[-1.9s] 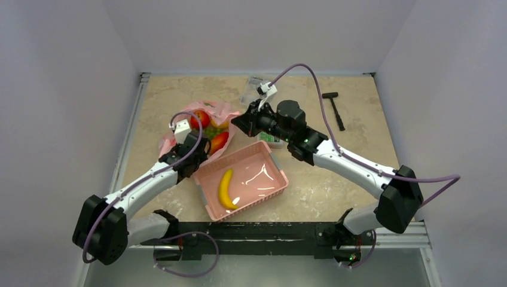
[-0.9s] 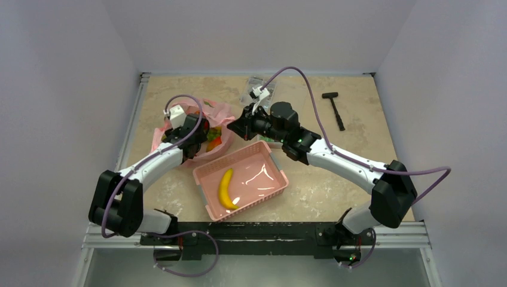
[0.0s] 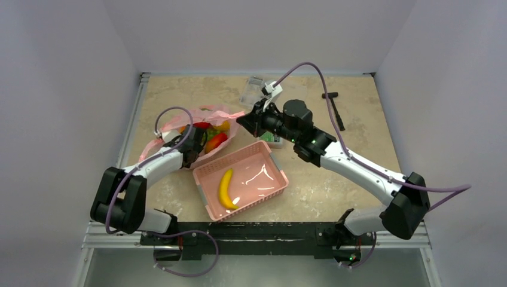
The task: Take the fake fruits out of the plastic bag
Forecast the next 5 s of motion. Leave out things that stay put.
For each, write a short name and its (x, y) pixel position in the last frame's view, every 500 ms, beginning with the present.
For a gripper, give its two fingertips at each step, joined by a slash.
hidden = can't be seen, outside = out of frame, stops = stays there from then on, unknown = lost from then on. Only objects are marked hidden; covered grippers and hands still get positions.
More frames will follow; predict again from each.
red-orange pear: hidden hidden hidden hidden (187, 133) (199, 137) (217, 162) (236, 186) (245, 195) stops
red-orange mango: (215, 142) (213, 144) (211, 145) (209, 145) stops
robot's left gripper: (183, 160)/(193, 150) (186, 161)/(195, 152) (184, 153)/(195, 144) (187, 147)/(199, 140) (187, 139)/(200, 134) (216, 143)/(226, 144) (241, 181)/(251, 186) (234, 188)/(246, 191) (225, 172)/(245, 178) (202, 145)/(220, 144) (199, 135)/(211, 132)
robot's right gripper: (238, 119)/(238, 119) (239, 116)/(240, 115) (240, 115)/(241, 114) (241, 115)/(241, 114) (242, 115)/(243, 114) (242, 116)/(243, 115) (245, 120)/(246, 119) (249, 125)/(250, 125) (250, 129)/(251, 128) (250, 126)/(251, 126) (243, 112)/(244, 112)

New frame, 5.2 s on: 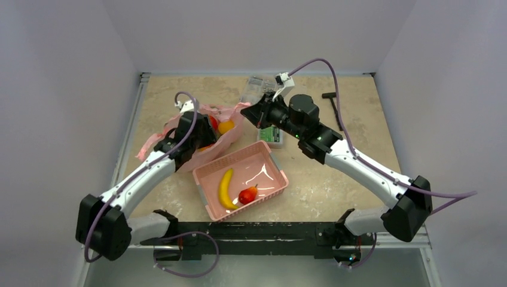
pink plastic bag: (199, 136) (201, 136) (203, 135) (203, 134) (203, 133) (204, 134) (207, 133) (208, 132) (208, 131) (209, 128) (197, 113)
yellow lemon: (226, 126) (227, 123) hidden hidden hidden hidden (237, 137) (239, 138) (227, 131) (231, 135) hidden
robot's left gripper: (206, 136)/(216, 133) (216, 134)/(231, 126) (220, 125)/(228, 119) (219, 125)/(226, 119) (214, 126)/(221, 121) (212, 133)/(223, 125) (221, 130)/(232, 120) (228, 125)/(229, 124) (211, 105)/(212, 105) (207, 131)/(208, 131) (186, 131)/(188, 130)
robot's right gripper: (242, 110)/(243, 110) (239, 111)/(240, 111) (239, 113)/(240, 112) (241, 111)/(242, 111) (252, 119)/(253, 119) (251, 120)/(252, 119) (249, 121)/(249, 120) (248, 121)/(249, 121) (247, 119)/(248, 119) (235, 111)/(236, 110) (188, 61)/(188, 61)

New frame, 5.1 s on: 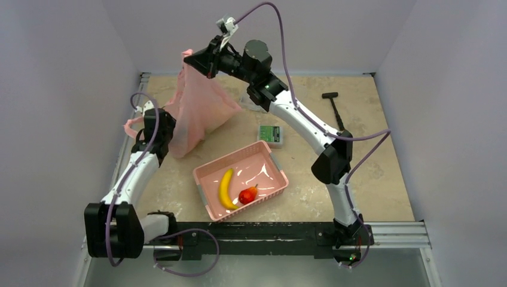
pink plastic bag: (195, 109) (204, 128) (209, 130) (212, 130) (212, 128) stops
green grape bunch: hidden (208, 131) (215, 130) (220, 129) stops
robot's left gripper: (184, 129)/(186, 127) (195, 136)/(200, 133) (202, 143)/(209, 139) (213, 131)/(221, 125) (214, 127)/(221, 112) (216, 116)/(219, 108) (216, 116)/(220, 104) (220, 119)/(222, 103) (218, 112)/(219, 106) (213, 121)/(218, 107) (205, 133)/(211, 121)
robot's right gripper: (185, 59)/(185, 59) (234, 112)/(234, 112) (248, 144)/(249, 144) (244, 137)/(245, 137) (243, 137)/(243, 137) (242, 138)/(243, 138) (241, 137)/(242, 137) (241, 134)/(242, 133) stops

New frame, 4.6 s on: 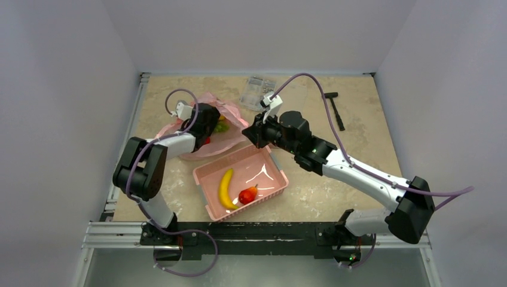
green grape bunch: (219, 126) (218, 126) (216, 127) (213, 128) (208, 129) (207, 131) (214, 140) (245, 170) stops
red-orange mango: (201, 141) (196, 144) (193, 147) (193, 146) (193, 146) (193, 146) hidden hidden hidden hidden (189, 140)
robot's left gripper: (212, 123)/(218, 109) (203, 137)/(210, 121) (201, 137)/(202, 125) (200, 129)/(200, 128) (198, 126)/(198, 125) (196, 124)/(196, 123) (209, 137)/(209, 137) (235, 164)/(236, 164) (230, 168)/(245, 158) (210, 156)/(227, 149) (196, 151)/(215, 142)
robot's right gripper: (243, 131)/(244, 131) (242, 130)/(243, 130) (242, 130)/(243, 130) (242, 130)/(243, 130) (242, 130)/(243, 130) (242, 130)/(243, 130) (242, 130)/(243, 130) (243, 130)/(244, 130) (244, 131)/(245, 131) (244, 128)/(257, 119) (216, 122)/(236, 105)

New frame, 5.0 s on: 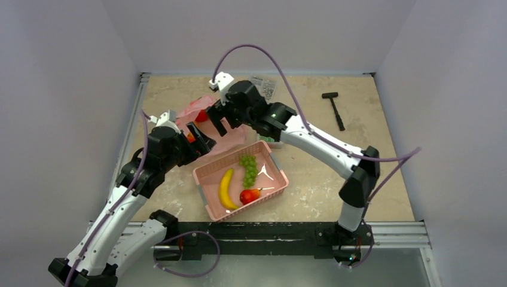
pink plastic bag: (206, 130) (205, 132) (200, 132) (203, 143) (203, 138) (204, 133) (209, 133) (209, 133) (211, 132) (208, 130) (206, 129)
red apple: (202, 117) (203, 118) (207, 128) (214, 142) (212, 135) (210, 128) (213, 128) (215, 126) (216, 122) (214, 117) (218, 137)
yellow lemon: hidden hidden hidden (224, 142) hidden hidden (227, 124) (227, 124) (228, 124) hidden (233, 123)
orange-yellow mango: (194, 132) (195, 131) (187, 133) (199, 149) hidden hidden (203, 137) (201, 137) hidden (202, 128) (202, 125)
red-orange mango: (189, 140) hidden hidden (189, 157) hidden hidden (193, 147) (194, 147) (193, 143) (193, 138) (191, 136)
robot's left gripper: (196, 151)/(214, 142) (187, 151)/(204, 142) (201, 146)/(214, 136) (202, 143)/(215, 134) (206, 149)/(218, 138) (197, 143)/(207, 130) (203, 136)/(216, 126) (205, 126)/(220, 119) (207, 123)/(220, 117) (208, 120)/(219, 115) (202, 136)/(213, 131)
robot's right gripper: (215, 123)/(235, 105) (224, 119)/(225, 118) (214, 106)/(215, 105) (221, 123)/(226, 117) (237, 151)/(249, 143) (228, 110)/(229, 110) (239, 128)/(240, 128) (236, 132)/(237, 132) (236, 131)/(236, 131) (235, 128)/(236, 128) (236, 126)/(236, 126)

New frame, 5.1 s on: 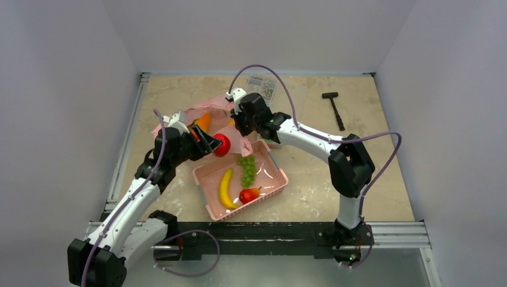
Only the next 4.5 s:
red apple: (220, 145) (246, 165) (262, 176) (265, 179) stops
robot's left gripper: (211, 147)/(220, 142) (243, 176)/(252, 172) (253, 176)/(267, 168) (226, 169)/(242, 164) (206, 147)/(216, 144) (209, 134)/(219, 133) (199, 121)/(215, 123) (195, 133)/(208, 131) (184, 136)/(197, 129) (184, 136)/(194, 128)

